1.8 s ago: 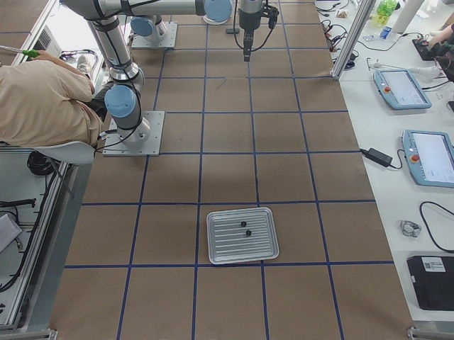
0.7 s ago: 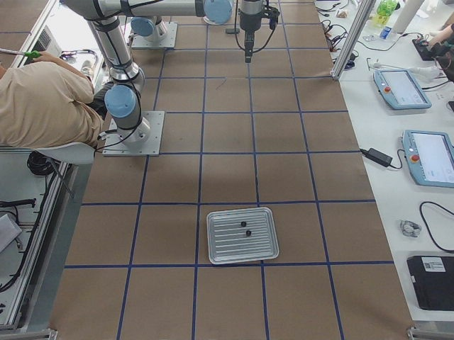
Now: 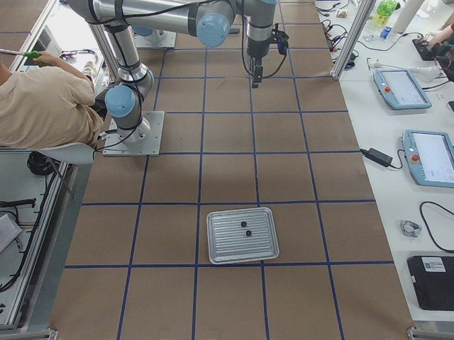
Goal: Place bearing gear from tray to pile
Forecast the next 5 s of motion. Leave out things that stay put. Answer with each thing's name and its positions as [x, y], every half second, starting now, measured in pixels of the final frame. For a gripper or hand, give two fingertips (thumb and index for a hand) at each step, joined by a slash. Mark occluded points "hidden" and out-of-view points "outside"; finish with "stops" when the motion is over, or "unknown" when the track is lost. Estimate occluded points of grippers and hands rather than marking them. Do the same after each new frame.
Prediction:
small black bearing gear: [243, 224] [243, 224] [243, 224] [243, 224] [243, 224] [243, 224] [243, 224] [244, 225] [245, 226] [248, 217] [254, 197]
hand on the left: [38, 52]/[33, 59] [38, 51]/[34, 57] [39, 50]/[34, 56] [40, 40]/[35, 46] [40, 22]/[35, 28] [35, 13]/[30, 19] [19, 23]/[14, 29] outside outside outside outside
robot's right gripper: [252, 74]/[255, 90] [254, 125]/[258, 145] [255, 175]/[260, 196] [251, 201]/[257, 222] [247, 212]/[252, 231] [245, 215]/[248, 228] [243, 215]/[246, 228] [243, 216]/[246, 229] [243, 221]/[244, 227] [242, 221]/[244, 226] [247, 208]/[248, 214]

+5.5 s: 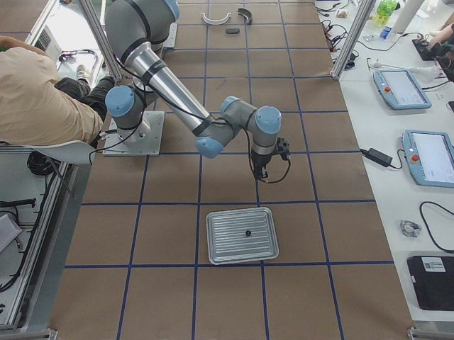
small black bearing gear: [260, 177] [251, 142] [243, 107] [236, 80] [235, 77] stops
hand on the left: outside outside outside outside outside [12, 28]/[10, 36] [13, 24]/[10, 33] [13, 21]/[11, 30] [8, 22]/[7, 31] [2, 25]/[2, 33] outside
robot's left gripper: outside outside outside outside outside outside/[245, 1] [242, 3]/[241, 12] [239, 36]/[240, 45] [234, 58]/[235, 68] [231, 65]/[232, 75] [230, 68]/[231, 78]
robot's right gripper: [256, 174]/[258, 178] [258, 130]/[259, 134] [247, 96]/[247, 99] [235, 78]/[235, 80] [232, 72]/[232, 76] [238, 68]/[236, 77] [247, 74]/[247, 88] [241, 59]/[240, 73] [241, 50]/[240, 65] [239, 47]/[239, 62] [237, 50]/[237, 64]

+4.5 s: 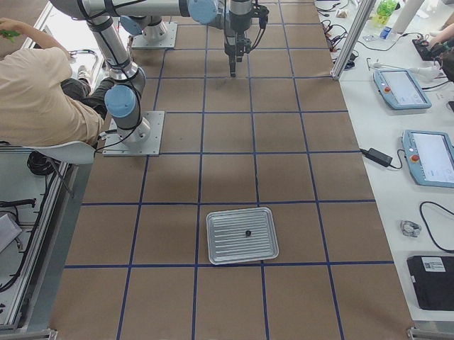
robot's left gripper: [231, 65]/[232, 76] [230, 68]/[231, 79] [232, 71]/[233, 80] [233, 72]/[233, 80] [234, 75]/[234, 78] [236, 70]/[235, 72] [235, 51]/[234, 54] [232, 31]/[231, 34] [230, 22]/[229, 24] [228, 24]/[227, 26] [226, 24]/[226, 26]

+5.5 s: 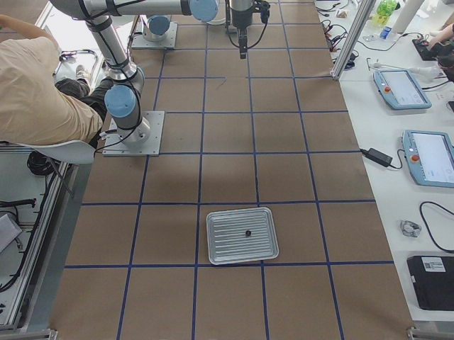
hand on the left: outside [48, 12]/[44, 19] [45, 14]/[41, 22] [42, 17]/[38, 25] [39, 20]/[35, 29] outside outside outside outside outside outside
hand on the right: [432, 44]/[427, 45] [432, 44]/[427, 45] [432, 44]/[427, 45] [432, 44]/[427, 45] [432, 44]/[427, 45] [432, 44]/[427, 45] [433, 42]/[428, 42] [435, 40]/[429, 38] [436, 39]/[430, 35] outside outside
robot's left gripper: [229, 18]/[227, 26] [233, 13]/[232, 22] [236, 7]/[236, 15] outside/[240, 9] outside/[238, 4] stops
robot's right gripper: [242, 45]/[243, 59] [242, 44]/[243, 59] [242, 45]/[243, 59] [242, 45]/[243, 59] [241, 45]/[243, 59] [242, 45]/[243, 59] [242, 44]/[244, 58] [241, 46]/[243, 60] [243, 60]/[246, 75] [241, 116]/[245, 135] [243, 190]/[250, 212]

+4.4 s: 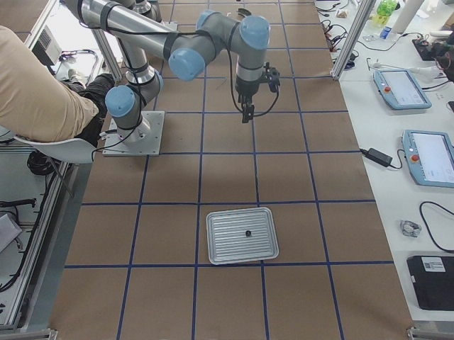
small black bearing gear: [248, 233] [248, 233] [248, 233] [248, 233] [248, 233] [248, 233] [249, 234] [249, 234] [250, 235] [254, 232] [258, 208]
robot's right gripper: [242, 100]/[246, 119] [243, 178]/[249, 200] [243, 217]/[249, 240] [244, 224]/[250, 247] [247, 222]/[253, 242] [248, 222]/[253, 240] [247, 224]/[252, 240] [247, 225]/[251, 239] [247, 229]/[250, 236] [248, 229]/[250, 234] [261, 203]/[263, 208]

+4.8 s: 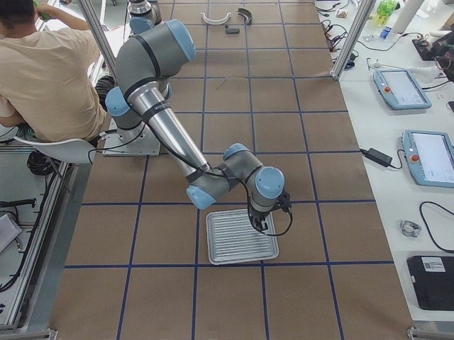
small black bearing gear: [260, 227] [255, 178] [250, 130] [245, 81] [237, 74] stops
hand on the left: [38, 6]/[35, 13] [48, 6]/[45, 13] [58, 6]/[54, 12] [68, 6]/[64, 12] [71, 5]/[67, 11] [67, 13]/[64, 20] [63, 23]/[59, 30] [59, 33]/[55, 40] [66, 51]/[63, 54] [75, 70]/[73, 69] [77, 81]/[74, 79]
hand on the right: outside outside outside outside [436, 38]/[429, 35] [435, 39]/[429, 38] [433, 42]/[428, 41] [432, 44]/[427, 44] stops
robot's left gripper: outside/[239, 2] outside/[239, 2] outside/[239, 2] outside/[239, 2] outside/[238, 2] outside/[238, 2] outside/[238, 2] [239, 0]/[240, 10] [236, 25]/[237, 35] [236, 50]/[236, 61] [232, 61]/[232, 72]
robot's right gripper: [254, 218]/[256, 223] [268, 173]/[269, 178] [257, 115]/[257, 119] [244, 80]/[244, 83] [235, 72]/[235, 75] [236, 70]/[236, 77] [249, 71]/[249, 83] [257, 69]/[258, 82] [253, 42]/[255, 56] [248, 40]/[252, 54] [243, 48]/[247, 62]

